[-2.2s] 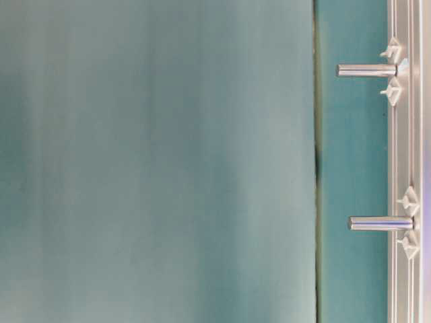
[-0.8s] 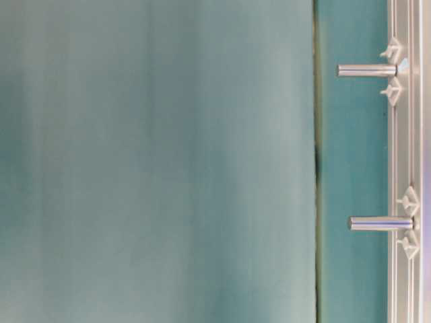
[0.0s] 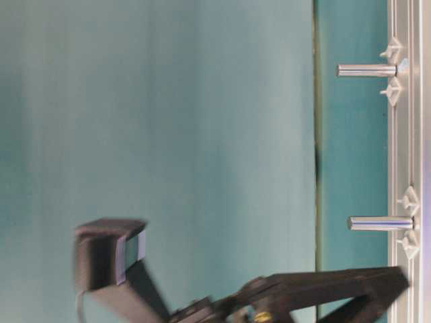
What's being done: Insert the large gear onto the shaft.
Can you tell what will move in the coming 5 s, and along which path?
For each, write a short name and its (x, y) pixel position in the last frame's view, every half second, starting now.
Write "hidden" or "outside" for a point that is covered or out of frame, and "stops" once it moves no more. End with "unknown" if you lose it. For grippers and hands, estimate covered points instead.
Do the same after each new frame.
robot's left gripper: (365, 289) (427, 261) outside outside outside outside outside outside outside outside outside

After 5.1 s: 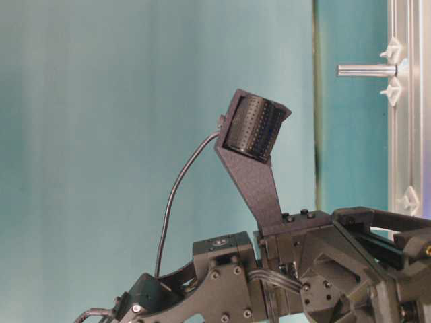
large blue gear: hidden hidden hidden hidden (430, 227) (378, 191) (313, 131) (289, 77) (298, 55) (326, 57) (340, 64)
robot's left gripper: outside outside outside outside outside (327, 179) (230, 140) (214, 84) (260, 54) (290, 57) (301, 72)

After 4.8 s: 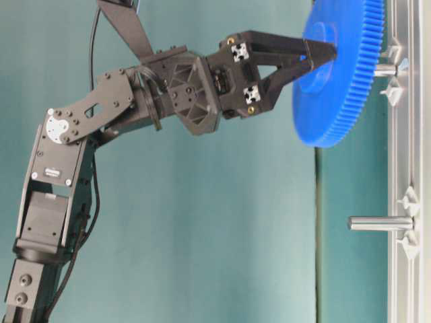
large blue gear: (339, 59) (341, 68) (340, 70) (340, 70) (340, 71) (339, 70) (339, 69) (377, 70) (385, 70) stops
robot's left gripper: (299, 67) (302, 77) (295, 79) (291, 75) (291, 77) (291, 76) (289, 74) (289, 72) (290, 73) (268, 65) (253, 59)

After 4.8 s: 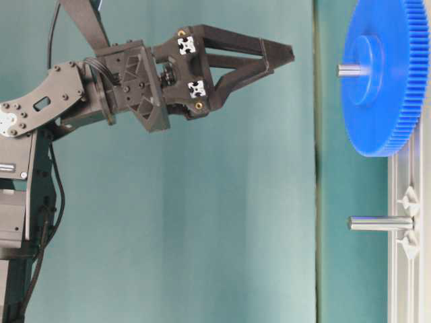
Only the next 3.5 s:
robot's left gripper: (253, 60) (245, 59) (222, 61) stops

